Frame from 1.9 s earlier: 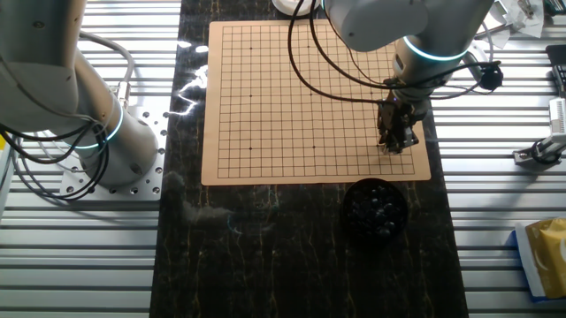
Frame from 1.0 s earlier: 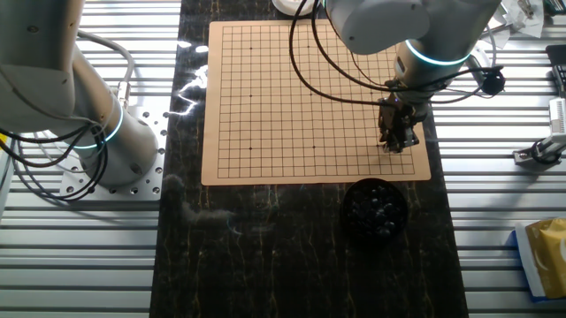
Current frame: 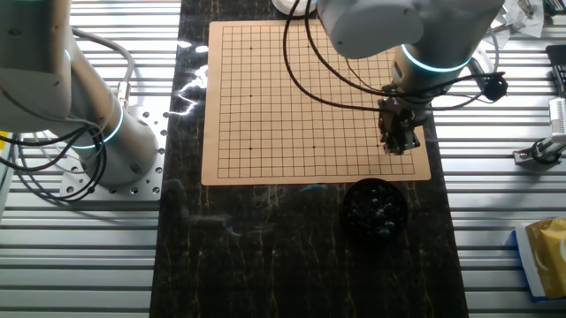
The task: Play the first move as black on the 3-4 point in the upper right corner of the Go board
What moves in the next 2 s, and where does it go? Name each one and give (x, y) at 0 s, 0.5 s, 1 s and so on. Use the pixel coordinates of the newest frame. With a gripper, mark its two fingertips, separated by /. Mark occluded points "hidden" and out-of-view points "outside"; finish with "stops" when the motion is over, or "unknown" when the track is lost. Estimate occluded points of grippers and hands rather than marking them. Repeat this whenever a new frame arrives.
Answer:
gripper: (385, 143)/(388, 150) (387, 136)/(390, 144) stops

